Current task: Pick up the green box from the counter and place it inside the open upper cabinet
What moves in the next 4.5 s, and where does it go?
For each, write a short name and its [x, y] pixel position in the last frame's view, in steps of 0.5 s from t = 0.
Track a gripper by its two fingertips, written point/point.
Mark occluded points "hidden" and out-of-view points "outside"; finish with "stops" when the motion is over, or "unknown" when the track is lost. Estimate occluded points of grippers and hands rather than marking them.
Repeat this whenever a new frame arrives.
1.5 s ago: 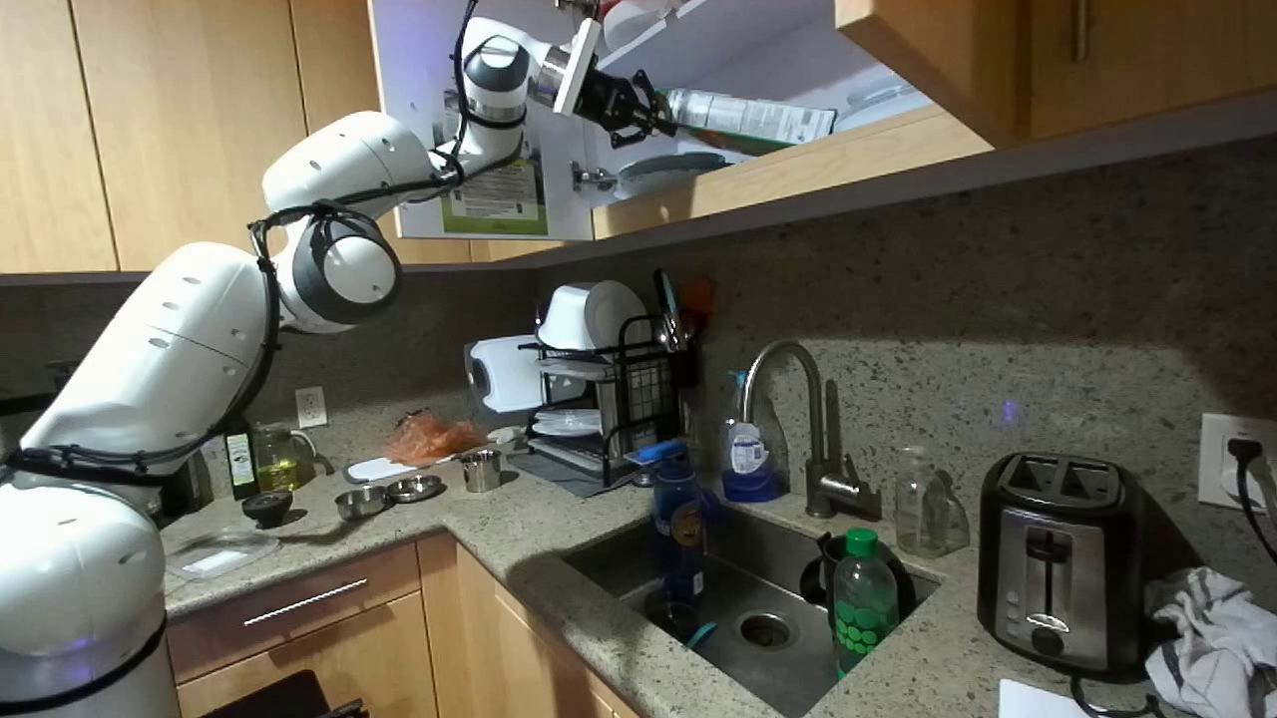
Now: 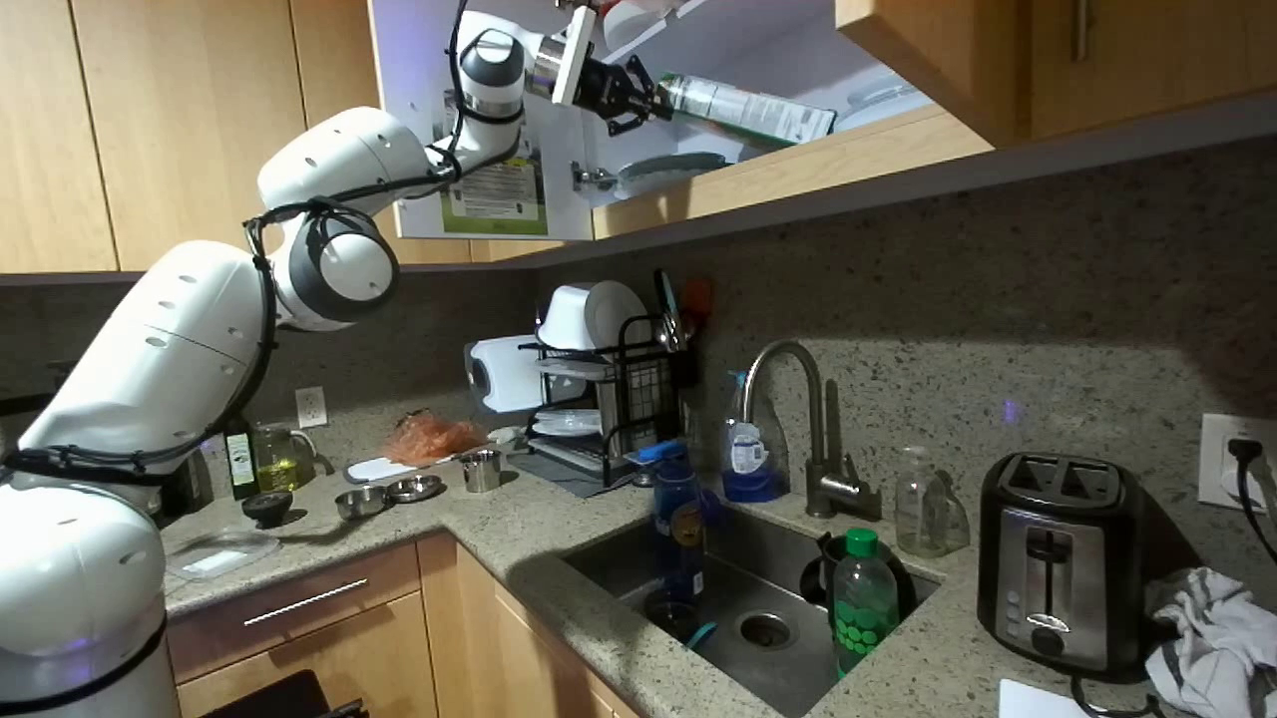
gripper: [671, 113]/[670, 117] [671, 117]/[670, 120] [663, 107]/[662, 111] [651, 95]/[649, 99] [625, 55]/[624, 59] [603, 7]/[602, 12] [600, 43]/[598, 48] [593, 64]/[591, 68] [594, 87]/[591, 90] [603, 93]/[598, 100]

